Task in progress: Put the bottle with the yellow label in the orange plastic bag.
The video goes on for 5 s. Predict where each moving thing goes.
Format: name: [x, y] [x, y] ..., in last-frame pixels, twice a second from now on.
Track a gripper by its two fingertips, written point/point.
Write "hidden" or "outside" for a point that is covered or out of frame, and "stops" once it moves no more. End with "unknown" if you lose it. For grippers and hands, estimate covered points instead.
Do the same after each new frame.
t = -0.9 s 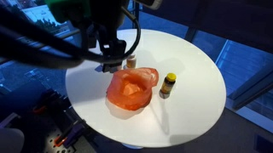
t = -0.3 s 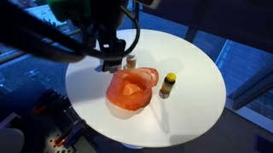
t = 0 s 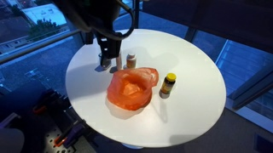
dark bottle with yellow label and cap: [168, 84] [168, 84] [168, 84] [168, 84] [168, 84] [168, 84] [168, 84] [168, 84] [168, 83] [169, 80] [170, 72]
gripper: [103, 65]/[89, 46] [105, 47]/[92, 33] [123, 41]/[114, 29] [141, 45]/[134, 35] [157, 52]/[151, 41] [169, 62]/[163, 51] [174, 73]/[169, 60] [175, 81]/[171, 68] [173, 85]/[169, 73] [171, 82]/[169, 75] [172, 70]/[170, 64]

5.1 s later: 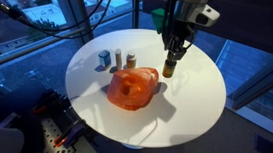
dark bottle with yellow label and cap: [170, 67] [160, 62] [151, 58] [144, 61] [142, 68] [142, 73] [142, 77] [142, 79] stops
gripper: [171, 64]/[169, 58] [163, 48]/[160, 42] [152, 49]/[149, 43] [144, 58]/[142, 52] [142, 65]/[140, 59] [141, 72]/[139, 66] [143, 74]/[141, 68] [142, 76]/[140, 70] [144, 77]/[140, 65] [142, 67]/[136, 56] [141, 43]/[130, 34]

